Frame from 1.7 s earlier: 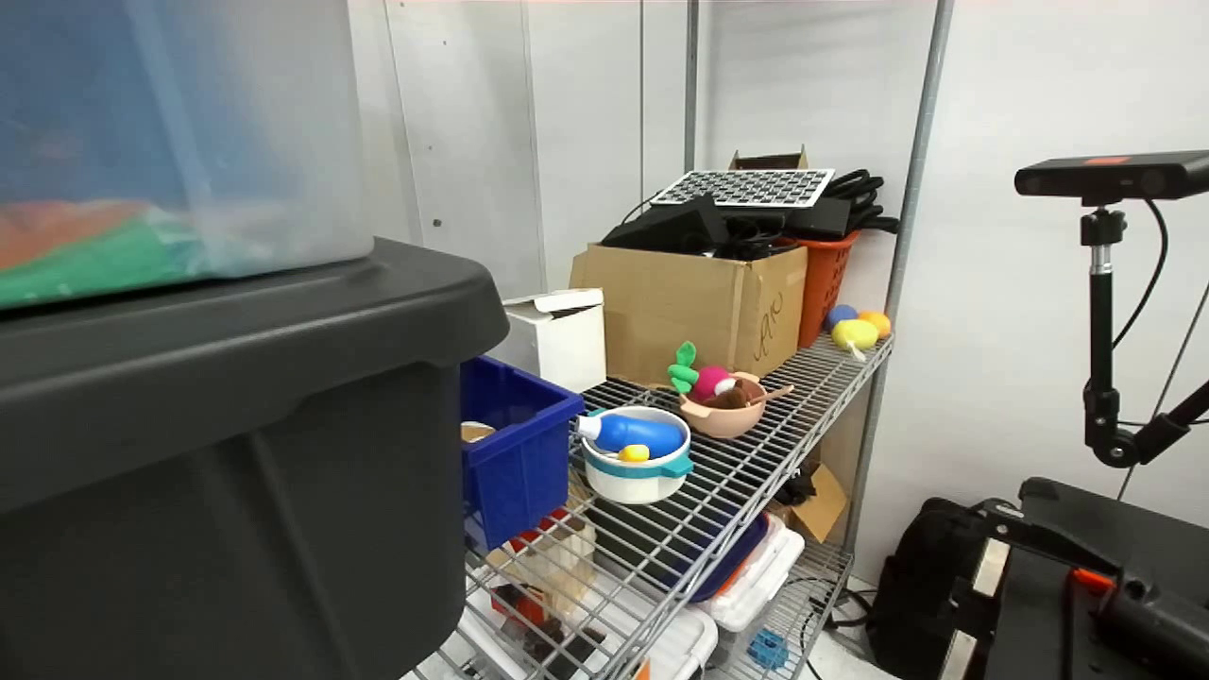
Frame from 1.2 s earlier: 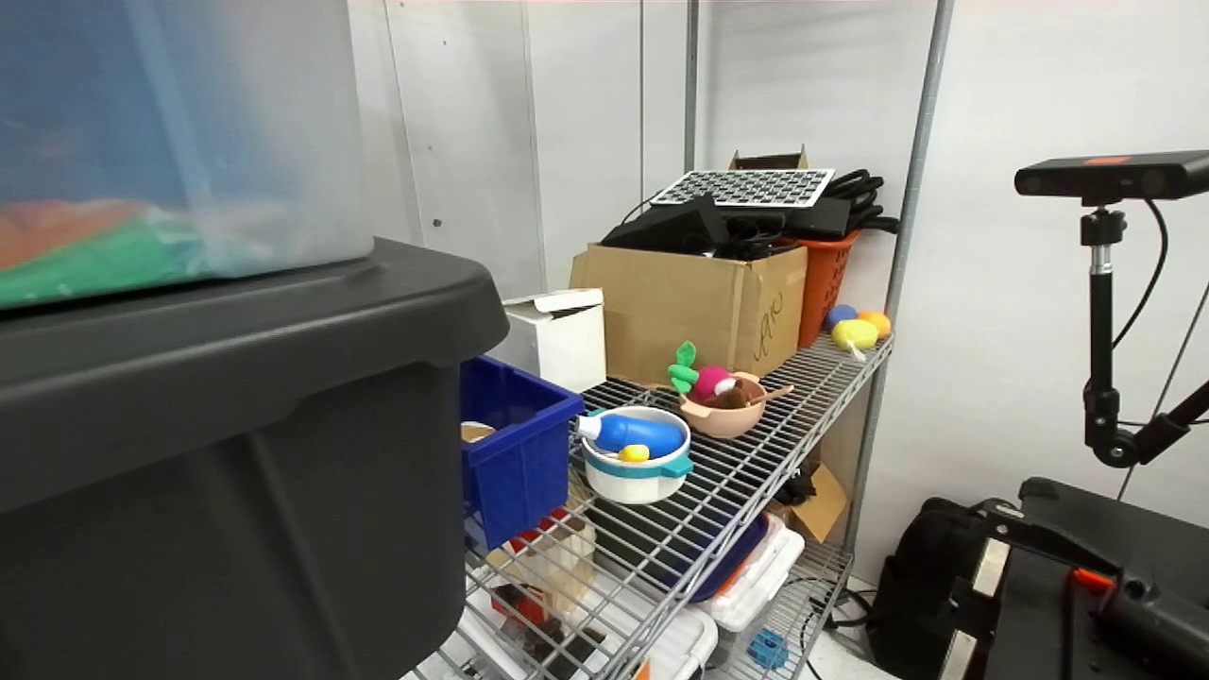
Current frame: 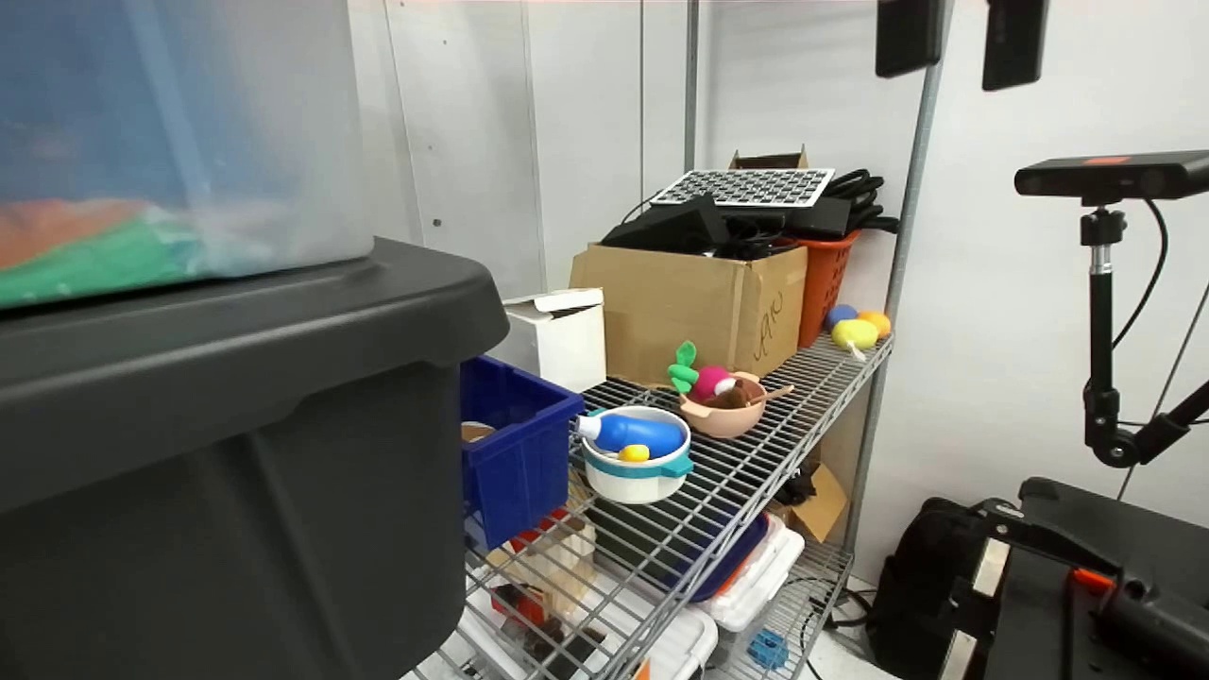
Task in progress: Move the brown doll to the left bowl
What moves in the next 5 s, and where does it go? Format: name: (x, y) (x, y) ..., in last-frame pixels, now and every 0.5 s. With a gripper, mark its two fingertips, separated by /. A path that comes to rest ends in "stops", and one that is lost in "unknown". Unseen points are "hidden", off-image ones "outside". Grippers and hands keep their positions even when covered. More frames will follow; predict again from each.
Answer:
gripper: (1007, 84)/(911, 73) (1004, 41)/(918, 46) (1005, 37)/(918, 41) (995, 48)/(908, 52) (863, 182)/(792, 192) (787, 320)/(725, 343) (755, 343)/(697, 367) (743, 346)/(689, 371) (755, 360)/(702, 386) (761, 365)/(705, 389) (768, 361)/(711, 383)

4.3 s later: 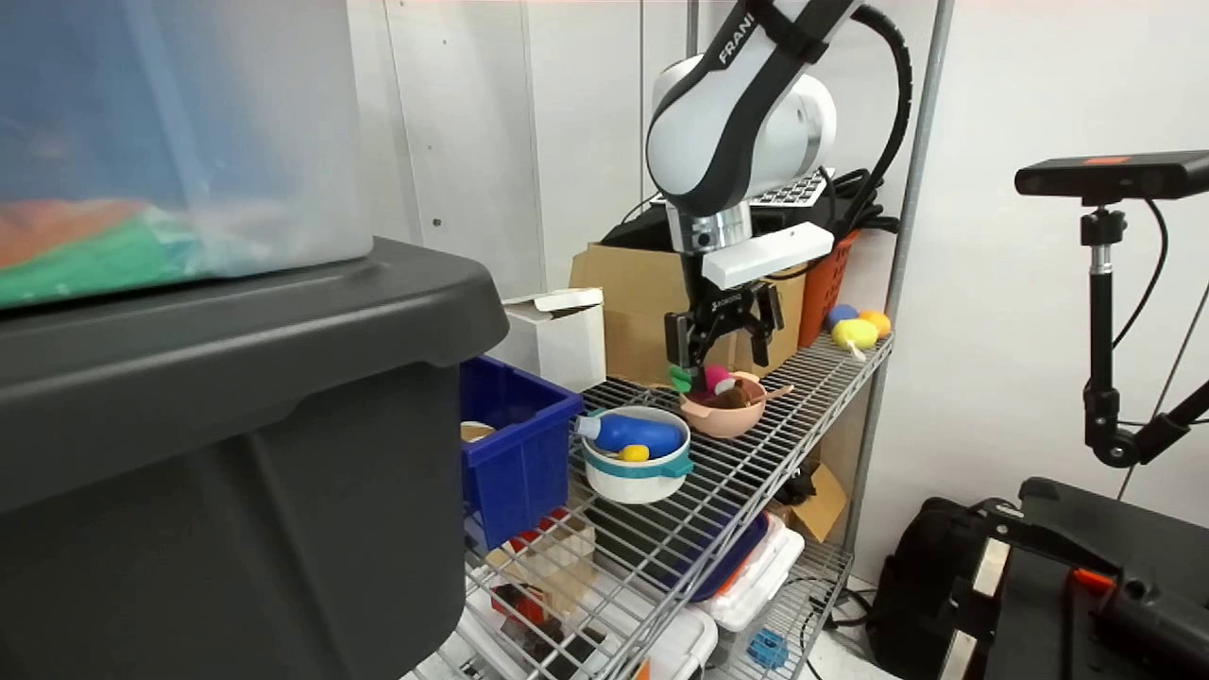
brown plush doll: (731, 395) (731, 395) (730, 394) (725, 389) (720, 384) (714, 373) (707, 338) (705, 341) (680, 353) (674, 360) (669, 366)
gripper: (759, 365)/(704, 389) (767, 360)/(709, 382) (761, 375)/(719, 391) (741, 395)/(730, 399) (731, 395)/(727, 396) (718, 360)/(714, 361) (713, 331)/(709, 332) (710, 333)/(706, 334) (685, 346)/(681, 347) (676, 356)/(672, 357) (672, 359)/(669, 361)

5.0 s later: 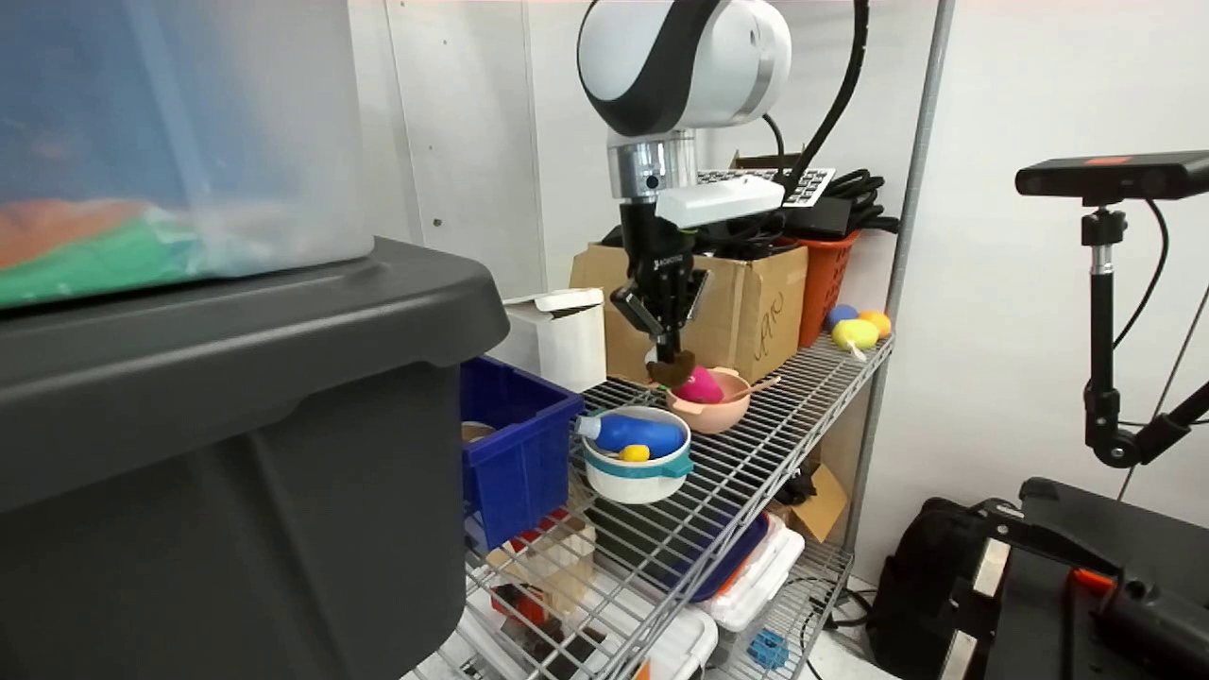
brown plush doll: (669, 366) (659, 372) (647, 380) (615, 406) (572, 446) stops
gripper: (672, 359)/(669, 361) (670, 362)/(666, 364) (649, 371)/(645, 373) (653, 367)/(636, 376) (668, 349)/(623, 371) (675, 341)/(623, 365) (691, 340)/(640, 362) (720, 336)/(668, 357) (756, 335)/(702, 356) (765, 331)/(711, 353) (772, 340)/(718, 362)

